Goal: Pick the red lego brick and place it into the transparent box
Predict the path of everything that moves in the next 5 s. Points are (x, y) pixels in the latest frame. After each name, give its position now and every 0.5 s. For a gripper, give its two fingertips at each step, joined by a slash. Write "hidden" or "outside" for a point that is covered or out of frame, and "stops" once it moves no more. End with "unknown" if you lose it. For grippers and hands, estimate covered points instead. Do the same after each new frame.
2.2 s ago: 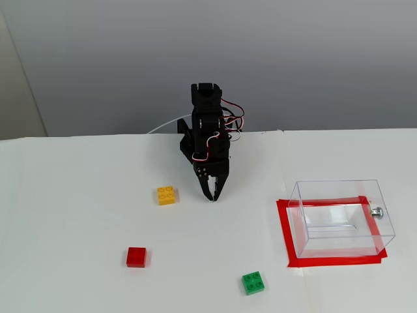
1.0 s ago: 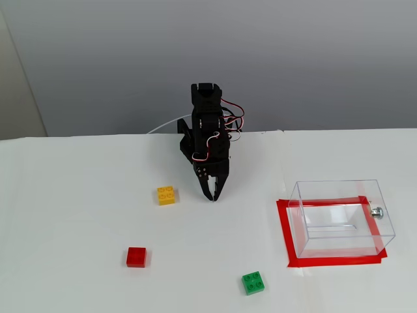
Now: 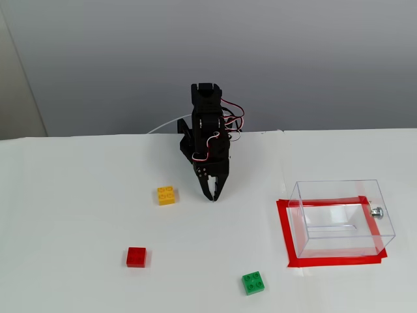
gripper: (214, 203)/(214, 203) (216, 197)/(216, 197) (208, 197)/(208, 197) (195, 208)/(195, 208) (176, 216)/(176, 216) (154, 229)/(154, 229) (137, 240)/(137, 240) (139, 245)/(130, 245) (147, 249)/(121, 250) (151, 250)/(125, 252) (147, 253)/(121, 254)

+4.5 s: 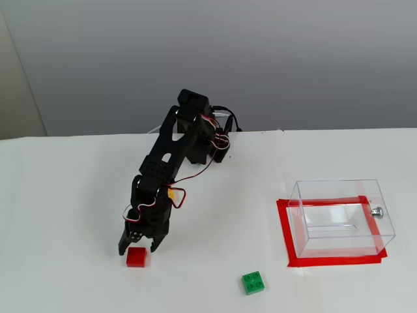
red lego brick: (136, 257) (136, 257) (136, 258) (137, 258) (137, 257) (134, 255) (164, 242) (193, 229) (226, 217) (272, 208) (318, 198)
gripper: (151, 250)/(125, 252) (147, 253)/(121, 254) (148, 256)/(122, 257) (148, 259)/(123, 261) (146, 260)/(131, 260) (143, 258)/(128, 258) (153, 239)/(137, 237) (179, 230)/(163, 228) (239, 225)/(223, 227) (296, 205)/(284, 212) (323, 197)/(314, 206)

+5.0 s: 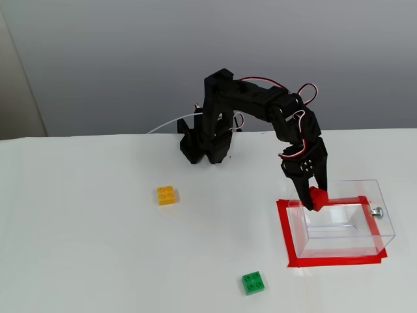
red lego brick: (318, 198) (336, 202) (348, 206) (348, 219) (348, 238) (352, 239) stops
gripper: (323, 197)/(314, 206) (348, 192)/(343, 202) (350, 199)/(346, 209) (353, 196)/(350, 207) (359, 195)/(354, 211) (357, 193)/(357, 193) (342, 185)/(342, 185) (277, 173)/(277, 173) (229, 170)/(229, 170) (221, 185)/(220, 185) (218, 203)/(218, 203)

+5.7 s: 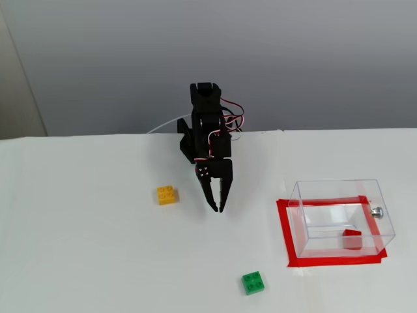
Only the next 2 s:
gripper: (218, 218)/(218, 218) (216, 206)/(216, 206) stops

